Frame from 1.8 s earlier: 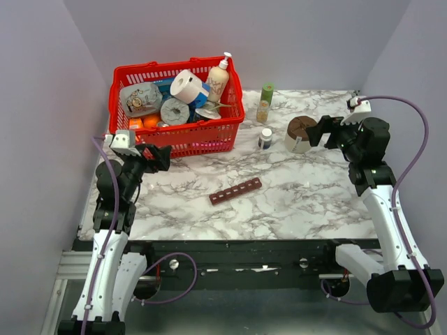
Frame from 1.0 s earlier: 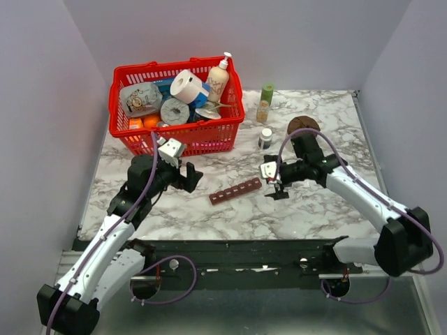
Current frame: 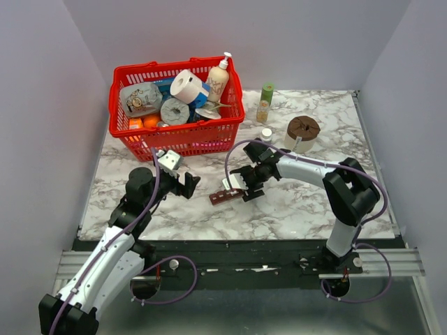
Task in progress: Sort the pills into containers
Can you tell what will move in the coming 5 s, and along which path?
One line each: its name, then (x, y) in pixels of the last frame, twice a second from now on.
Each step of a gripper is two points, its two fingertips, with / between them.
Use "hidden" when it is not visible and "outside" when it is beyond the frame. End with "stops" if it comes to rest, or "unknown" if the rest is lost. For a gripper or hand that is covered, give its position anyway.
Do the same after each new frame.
robot's left gripper: (181, 164)/(200, 177) (186, 166)/(203, 179) (203, 185)/(208, 185) (228, 188)/(229, 188) (230, 191)/(232, 191) (229, 192)/(231, 192) (223, 182)/(229, 182) (207, 182)/(221, 182) (202, 191)/(216, 186) (207, 195)/(213, 188) (211, 196)/(213, 191)
robot's right gripper: (246, 198)/(238, 182) (245, 194)/(239, 181) (245, 194)/(239, 182) (244, 193)/(239, 181) (243, 193)/(238, 181) (242, 192)/(238, 178) (242, 190)/(238, 177) (239, 188)/(236, 178) (237, 187)/(235, 177) (236, 194)/(233, 183) (235, 195)/(233, 184)

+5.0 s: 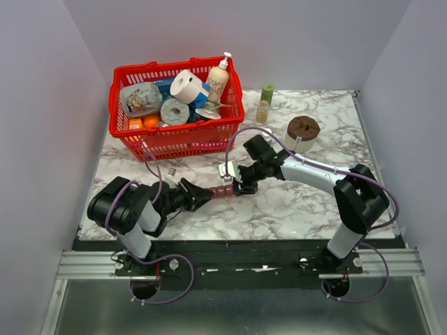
robot's left gripper: (211, 196)/(213, 191) (212, 188)/(213, 185) (211, 188)/(211, 186) (210, 180)/(212, 180) (212, 181)/(213, 180) (213, 182)/(214, 182) (212, 181)/(213, 180) (211, 183)/(212, 181) (211, 190)/(212, 187) stops
robot's right gripper: (235, 195)/(233, 184) (236, 195)/(233, 184) (236, 194)/(234, 184) (237, 188)/(235, 177) (237, 178)/(238, 167) (239, 170)/(242, 159) (251, 194)/(248, 170) (247, 198)/(244, 175) (245, 197)/(244, 177) (245, 200)/(244, 181) (244, 199)/(242, 184)

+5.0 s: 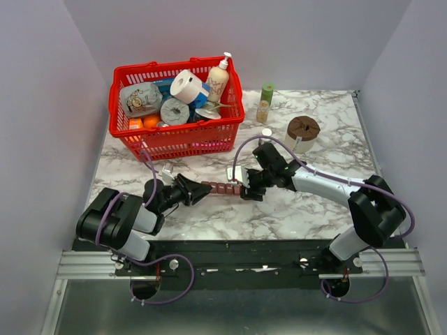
dark red weekly pill organizer: (228, 189) (232, 192) (242, 195) (251, 195) stops
white pill bottle with dark label: (265, 139) (265, 139) (265, 139) (265, 139) (265, 139) (265, 139) (265, 139) (266, 142) (259, 165) (250, 181) (247, 179)
white pill bottle cap: (266, 133) (266, 133) (266, 133) (266, 133) (266, 133) (266, 133) hidden hidden (261, 176) (258, 174) (255, 172)
robot's left gripper: (211, 188)/(212, 185) (210, 191)/(212, 182) (203, 177)/(210, 174) (181, 168)/(198, 167) (171, 156)/(192, 163) (169, 156)/(191, 164) (171, 157)/(192, 165) (184, 160)/(202, 171) (219, 169)/(231, 193) (244, 171)/(255, 195) (245, 168)/(256, 186)
robot's right gripper: (244, 199)/(242, 184) (244, 197)/(243, 187) (261, 203)/(260, 193) (272, 203)/(271, 181) (258, 134)/(273, 117) (256, 133)/(272, 124) (259, 138)/(272, 131) (262, 136)/(270, 132) (263, 162)/(266, 154) (255, 177)/(255, 169) (253, 176)/(254, 169)

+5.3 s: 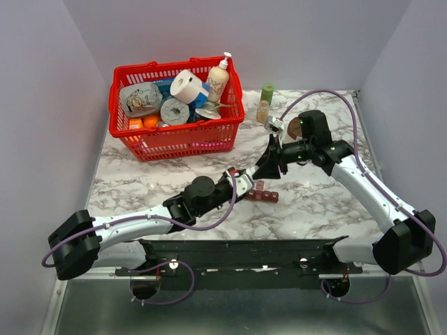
white pill bottle with dark label: (247, 178) (244, 195) (242, 193) (240, 191) (241, 193) stops
white pill bottle cap: (255, 171) (254, 191) (251, 189) hidden hidden (251, 191) (251, 188) hidden (252, 191) (252, 193) (250, 190)
robot's left gripper: (249, 174)/(254, 184) (248, 192)/(252, 206) (243, 189)/(248, 202) (242, 184)/(249, 197) (244, 188)/(250, 201) (245, 193)/(250, 206) (243, 189)/(249, 202) (242, 188)/(248, 201) (246, 193)/(250, 206) (246, 194)/(250, 207) (242, 191)/(248, 204)
robot's right gripper: (253, 176)/(253, 168) (255, 199)/(249, 184) (249, 190)/(251, 171) (244, 185)/(249, 180) (250, 193)/(246, 183) (255, 210)/(245, 185) (247, 203)/(250, 186) (245, 190)/(248, 186) (252, 198)/(247, 187) (253, 208)/(240, 182) (254, 187)/(253, 160)

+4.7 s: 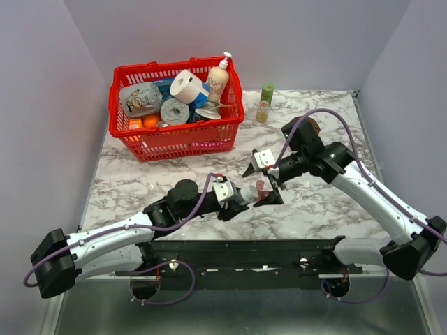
robot's right gripper: (253, 204)/(243, 177) (250, 195)/(249, 173) (244, 193)/(247, 181) (241, 193)/(244, 184) (240, 196)/(244, 185) (244, 197)/(244, 185) (251, 199)/(242, 182) (248, 202)/(242, 181) (242, 197)/(245, 182) (243, 193)/(244, 185) (249, 197)/(242, 187)

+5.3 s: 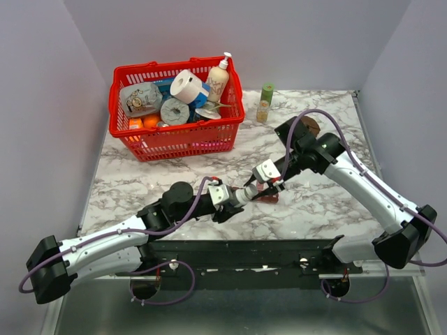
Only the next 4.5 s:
white pill bottle with dark label: (240, 197) (239, 201) (240, 201) (236, 190) (225, 168) (218, 139) (221, 124) (225, 136) (226, 167) (234, 188)
white pill bottle cap: (251, 191) hidden hidden (285, 185) stops
robot's left gripper: (240, 195)/(244, 209) (238, 198)/(242, 211) (240, 199)/(242, 213) (242, 189)/(247, 203) (219, 159)/(223, 179) (225, 131)/(227, 143) (228, 114)/(227, 119) (233, 123)/(239, 136) (219, 170)/(224, 183) (227, 194)/(229, 206)
robot's right gripper: (251, 197)/(244, 186) (263, 173)/(263, 163) (280, 183)/(286, 178) (278, 188)/(291, 176) (283, 173)/(297, 159) (283, 173)/(297, 160) (282, 174)/(296, 161) (283, 172)/(297, 159) stops

